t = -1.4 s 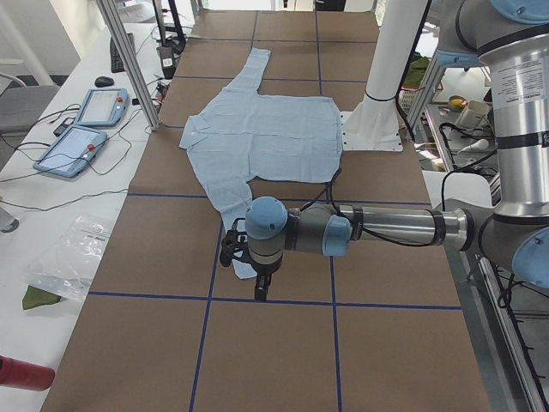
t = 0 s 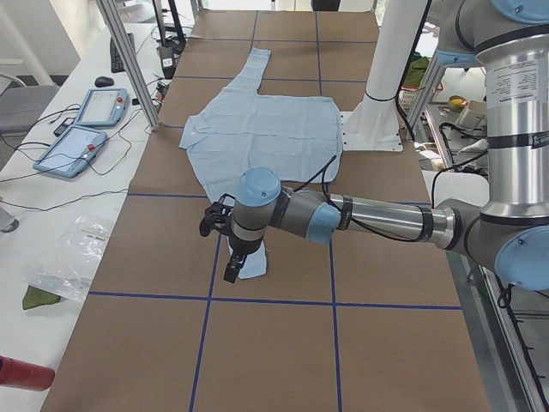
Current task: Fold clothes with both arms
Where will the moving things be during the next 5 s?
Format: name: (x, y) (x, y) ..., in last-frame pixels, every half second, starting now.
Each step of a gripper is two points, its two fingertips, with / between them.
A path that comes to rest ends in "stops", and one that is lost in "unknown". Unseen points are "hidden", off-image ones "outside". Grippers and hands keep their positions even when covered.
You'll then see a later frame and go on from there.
robot's left gripper: (232, 278)/(245, 251) (194, 246)/(214, 224) stops
robot's right gripper: (273, 2)/outside (268, 2)/outside (259, 19)/(255, 11) (254, 36)/(252, 30) (254, 45)/(252, 39) (255, 50)/(254, 44) (256, 52)/(255, 48) (255, 50)/(255, 50) (252, 47)/(252, 47) (244, 40)/(244, 40) (238, 51)/(238, 51)

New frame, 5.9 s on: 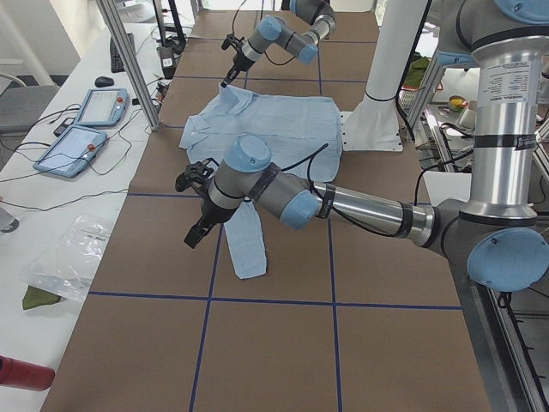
robot's left gripper: (192, 245)/(213, 224) (192, 245)/(213, 224) (192, 246)/(213, 224) (192, 248)/(213, 226) (191, 236)/(213, 217) (210, 238)/(227, 218) (230, 258)/(243, 235) (248, 273)/(257, 250) (256, 271)/(262, 251) (260, 273)/(266, 254) (262, 272)/(268, 256)
robot's right gripper: (223, 86)/(223, 86) (225, 110)/(225, 110) (226, 124)/(227, 122) (223, 127)/(228, 116) (216, 112)/(221, 100) (221, 71)/(223, 62) (233, 37)/(231, 29) (247, 24)/(245, 16) stops

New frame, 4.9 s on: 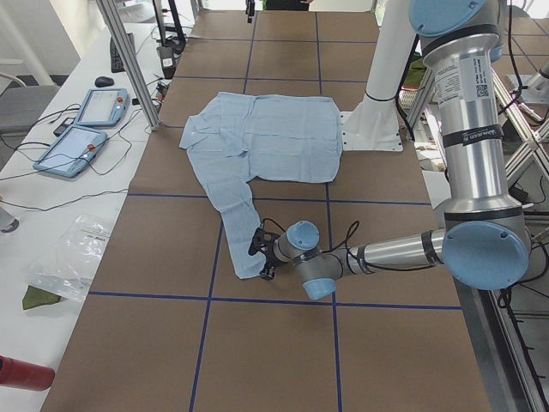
light blue shirt: (256, 149) (256, 149) (256, 149) (256, 148) (257, 145) (258, 142) (259, 140) stops
robot's left gripper: (262, 273)/(268, 255) (263, 270)/(267, 259) (265, 262)/(265, 262) (257, 236)/(257, 236) (239, 193)/(239, 193) (224, 143)/(224, 143) (226, 102)/(226, 101) (236, 91)/(236, 91) (252, 98)/(252, 98) (255, 104)/(259, 94) (248, 114)/(255, 98)

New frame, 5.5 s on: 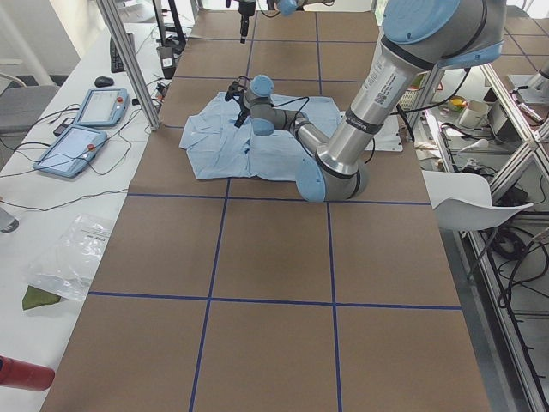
robot's left gripper: (230, 131)/(241, 116) (209, 156)/(225, 142) (201, 170)/(220, 158) (201, 170)/(220, 157) (201, 170)/(220, 157) (201, 169)/(220, 156) (207, 167)/(223, 151) (246, 165)/(256, 145) (283, 164)/(288, 144) (311, 177)/(312, 157) (322, 184)/(322, 167)
robot's right gripper: (240, 54)/(240, 45) (230, 83)/(231, 72) (231, 111)/(231, 97) (235, 121)/(234, 105) (238, 120)/(236, 104) (236, 112)/(233, 95) (236, 88)/(233, 73) (260, 69)/(259, 57) (281, 76)/(282, 67) (297, 81)/(299, 72) (299, 81)/(301, 73)

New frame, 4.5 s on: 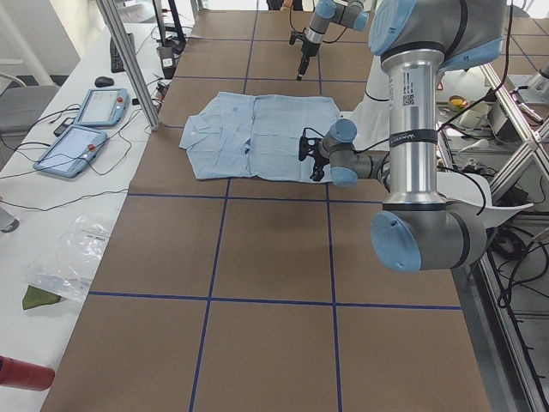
robot's left gripper: (311, 177)/(312, 157) (323, 184)/(322, 167) (327, 184)/(326, 175) (329, 185)/(328, 177) (331, 183)/(331, 178) (331, 176)/(331, 176) stops
robot's right gripper: (297, 81)/(299, 72) (299, 81)/(301, 73) (301, 82)/(302, 74) (302, 83)/(303, 75) (303, 84)/(304, 75) (306, 85)/(307, 76) (316, 90)/(317, 82) (325, 95)/(325, 91) (326, 100)/(326, 95) (328, 101)/(328, 97) (328, 100)/(328, 100)

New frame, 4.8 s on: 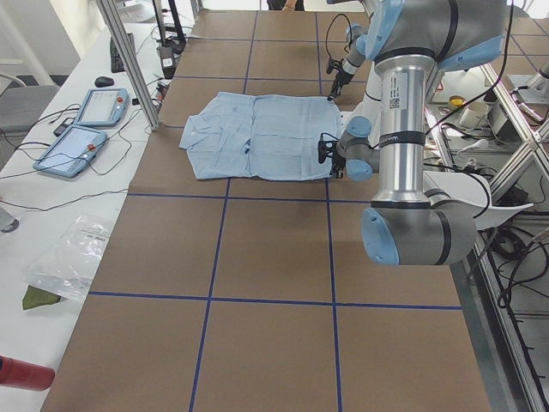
light blue shirt: (262, 137) (263, 133) (265, 129) (272, 130) (273, 132) (269, 133) (264, 133) (260, 134) stops
robot's left gripper: (331, 174)/(331, 174) (332, 163)/(332, 163) (343, 131)/(343, 131) (356, 110)/(356, 110) (325, 116)/(325, 116) (289, 115)/(289, 115) (258, 126)/(258, 126) (235, 143)/(235, 143) (227, 162)/(227, 162) (226, 166)/(226, 165) (226, 164)/(228, 160)
robot's right gripper: (328, 101)/(328, 99) (327, 96)/(327, 96) (333, 69)/(333, 69) (340, 58)/(340, 58) (322, 66)/(322, 66) (296, 60)/(296, 60) (266, 73)/(266, 73) (247, 79)/(247, 79) (242, 89)/(242, 89) stops

